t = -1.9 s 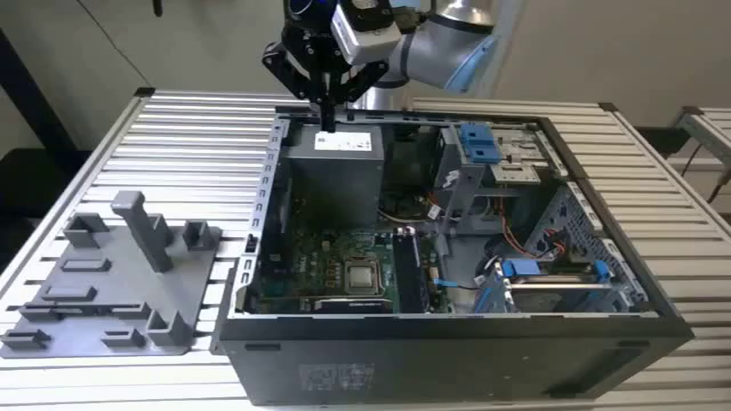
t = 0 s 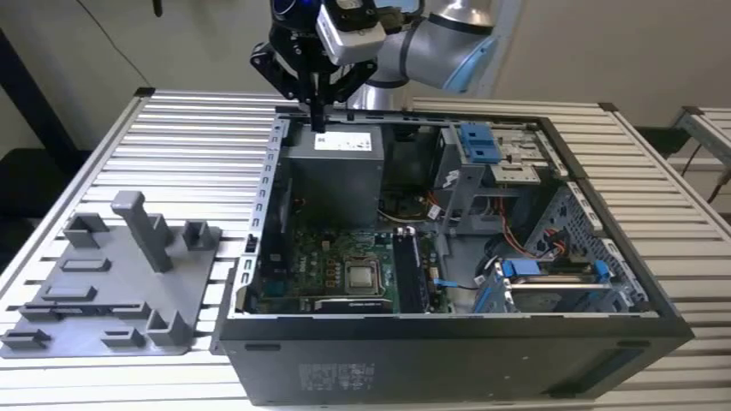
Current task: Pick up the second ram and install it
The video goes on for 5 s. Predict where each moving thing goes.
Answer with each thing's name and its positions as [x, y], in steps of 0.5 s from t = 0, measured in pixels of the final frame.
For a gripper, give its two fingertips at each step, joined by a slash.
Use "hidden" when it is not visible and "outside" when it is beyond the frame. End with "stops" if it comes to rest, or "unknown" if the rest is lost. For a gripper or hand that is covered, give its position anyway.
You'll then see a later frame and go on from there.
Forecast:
gripper: [318, 127]/[318, 127] [313, 127]/[312, 127] [306, 127]/[305, 127] [293, 128]/[292, 128] [282, 128]/[282, 128] [271, 128]/[271, 128] [261, 128]/[261, 128] [243, 128]/[243, 128] [226, 128]/[225, 128] [218, 128]/[217, 128] [205, 128]/[205, 128]

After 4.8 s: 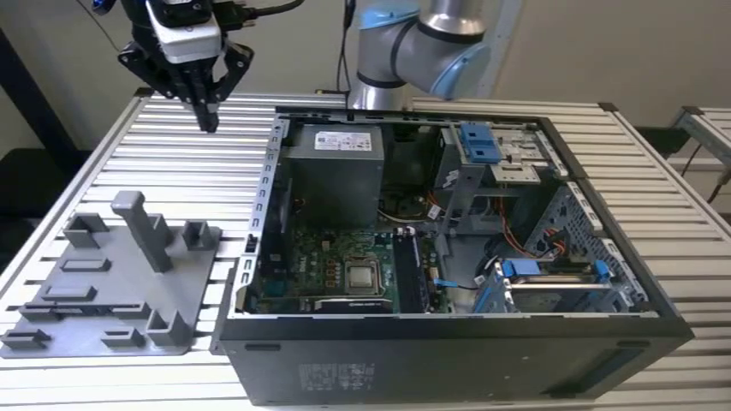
gripper: [211, 128]/[211, 128] [196, 128]/[196, 128] [182, 128]/[182, 128] [166, 128]/[166, 128] [150, 128]/[150, 128] [135, 129]/[135, 128] [119, 129]/[118, 129] [104, 129]/[103, 129] [90, 129]/[89, 129] [77, 129]/[77, 129] [73, 129]/[72, 129]

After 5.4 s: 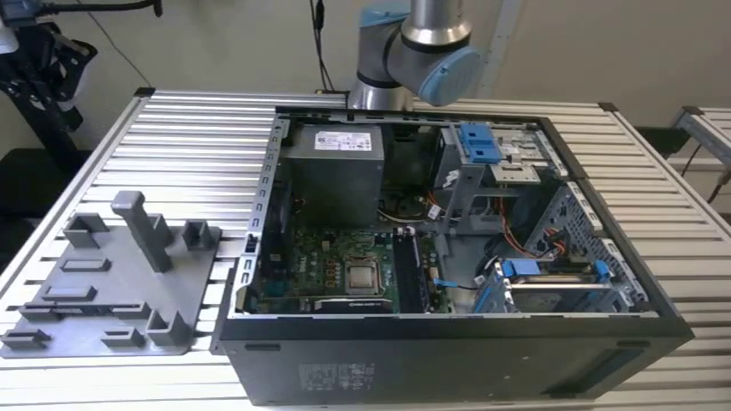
gripper: [72, 129]/[71, 129] [65, 133]/[65, 133] [58, 139]/[58, 139] [50, 145]/[49, 145] [41, 152]/[41, 152] [34, 162]/[33, 162] [32, 164]/[32, 164] [26, 170]/[26, 170] [18, 178]/[17, 178] [9, 188]/[8, 188] [1, 197]/[0, 197]

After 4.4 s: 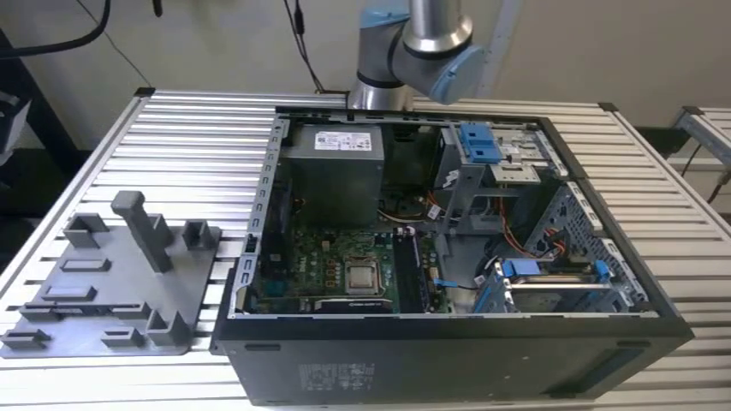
gripper: [11, 186]/[10, 186] [2, 196]/[1, 196] stops

